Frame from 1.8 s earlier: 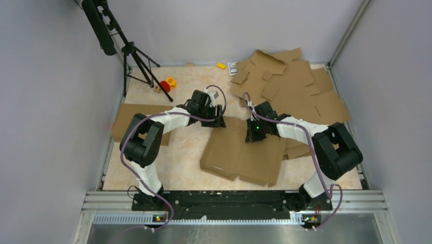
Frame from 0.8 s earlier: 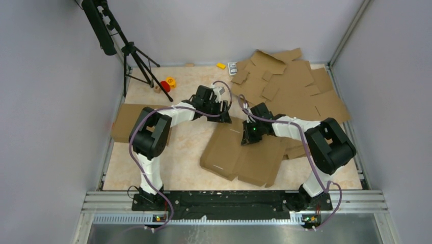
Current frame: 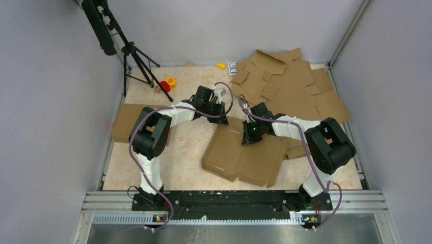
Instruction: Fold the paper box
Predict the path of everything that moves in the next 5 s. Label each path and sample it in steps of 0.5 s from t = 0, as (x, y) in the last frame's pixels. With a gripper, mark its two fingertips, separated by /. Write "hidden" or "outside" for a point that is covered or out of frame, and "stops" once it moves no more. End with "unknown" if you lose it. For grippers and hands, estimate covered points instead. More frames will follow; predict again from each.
robot's left gripper: (227, 123)/(228, 124) (224, 128)/(224, 128) (220, 131)/(220, 131) (214, 125)/(216, 125) (204, 125)/(214, 122) (207, 126)/(214, 124) (214, 130)/(217, 129) (215, 132)/(218, 131) (218, 132)/(219, 132) stops
robot's right gripper: (242, 144)/(242, 144) (242, 144)/(242, 144) (243, 144)/(243, 144) (243, 144)/(243, 144) (243, 144)/(243, 144) (243, 144)/(243, 144) (244, 144)/(244, 144) (244, 145)/(244, 145) (244, 145)/(244, 145) (245, 145)/(245, 145) (246, 131)/(256, 129)

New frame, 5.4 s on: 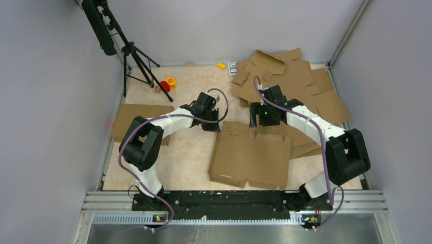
brown cardboard box blank: (250, 156) (245, 155) (243, 155) (240, 156) (237, 155) (238, 154) (240, 152) stops
robot's left gripper: (219, 131)/(219, 131) (215, 129)/(215, 129) (214, 129)/(214, 129) (215, 130)/(217, 130) (217, 130)/(220, 130) (211, 127)/(219, 127) (201, 138)/(211, 137) (210, 145)/(210, 145) stops
robot's right gripper: (251, 126)/(265, 124) (263, 132)/(282, 133) (269, 145)/(286, 151) (261, 142)/(268, 145) (259, 141)/(259, 142) (261, 137)/(261, 137) (263, 137)/(263, 137) (259, 134)/(259, 134) (255, 135)/(255, 135) (253, 134)/(259, 136) (257, 143)/(270, 147)

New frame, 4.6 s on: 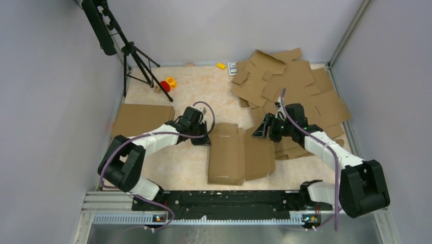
brown cardboard box blank: (241, 153) (242, 155) (243, 156) (243, 156) (241, 151) (240, 138) stops
robot's left gripper: (211, 144)/(211, 144) (211, 142)/(211, 142) (206, 131)/(206, 131) (207, 142)/(213, 141) (207, 140)/(207, 140) (205, 130)/(205, 130) stops
robot's right gripper: (252, 135)/(260, 138) (260, 141)/(276, 144) (259, 138)/(273, 138) (249, 148)/(262, 148) (243, 153)/(254, 154) (229, 164)/(243, 168) (231, 158)/(242, 165) (232, 158)/(243, 166) (229, 151)/(238, 157) (233, 149)/(241, 156) (234, 148)/(243, 153)

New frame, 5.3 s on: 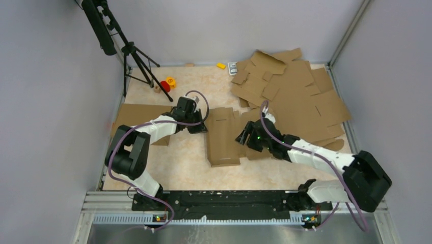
brown cardboard box blank: (242, 135) (242, 136) (241, 136) (237, 136) (233, 137) (232, 136) (231, 136) (231, 138) stops
robot's right gripper: (237, 139)/(247, 143) (269, 128)/(283, 134) (267, 136)/(271, 137) (257, 132)/(260, 133) (250, 135)/(251, 136) (247, 134)/(248, 134) (246, 134)/(246, 134) (246, 135)/(247, 135) (250, 154)/(252, 155) (248, 151)/(249, 151) (247, 147)/(247, 147)

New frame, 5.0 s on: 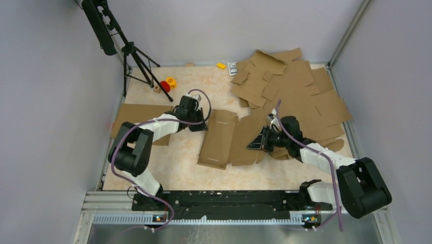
brown cardboard box blank: (234, 140) (231, 138) (228, 137) (227, 136) (232, 138) (241, 141) (247, 144) (243, 141) (242, 131) (240, 130) (237, 128)
robot's left gripper: (208, 129)/(208, 129) (206, 128)/(206, 128) (206, 127)/(206, 127) (206, 127)/(206, 127) (210, 129)/(210, 129) (213, 134)/(213, 134) (214, 141)/(215, 140) (215, 138)/(215, 138) (213, 125)/(213, 125) (210, 129)/(210, 129) (212, 126)/(212, 126)
robot's right gripper: (246, 147)/(247, 147) (242, 145)/(242, 145) (238, 143)/(238, 143) (236, 142)/(236, 142) (239, 144)/(249, 148) (245, 141)/(257, 145) (258, 139)/(273, 142) (260, 137)/(263, 138) (260, 131)/(261, 131) (257, 136)/(257, 136) (256, 136)/(256, 136)

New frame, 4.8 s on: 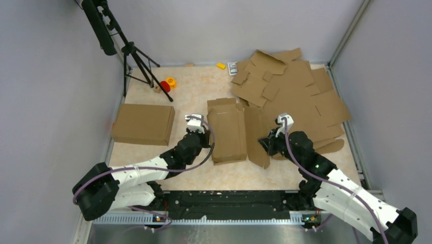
brown cardboard box blank: (238, 132) (236, 123) (236, 124) (238, 126) (241, 127) (238, 127) (235, 127) (232, 127) stops
robot's left gripper: (210, 130)/(210, 130) (214, 121)/(214, 121) (215, 124)/(215, 124) (222, 135)/(222, 135) (224, 131)/(224, 131) (217, 128)/(217, 128) (218, 130)/(218, 130) (220, 139)/(220, 139) (204, 128)/(214, 131) (192, 127)/(204, 130) (197, 117)/(203, 118)
robot's right gripper: (258, 139)/(258, 139) (252, 130)/(252, 130) (251, 136)/(251, 136) (254, 141)/(254, 141) (259, 138)/(259, 138) (252, 138)/(252, 138) (260, 142)/(261, 142) (257, 146)/(258, 146) stops

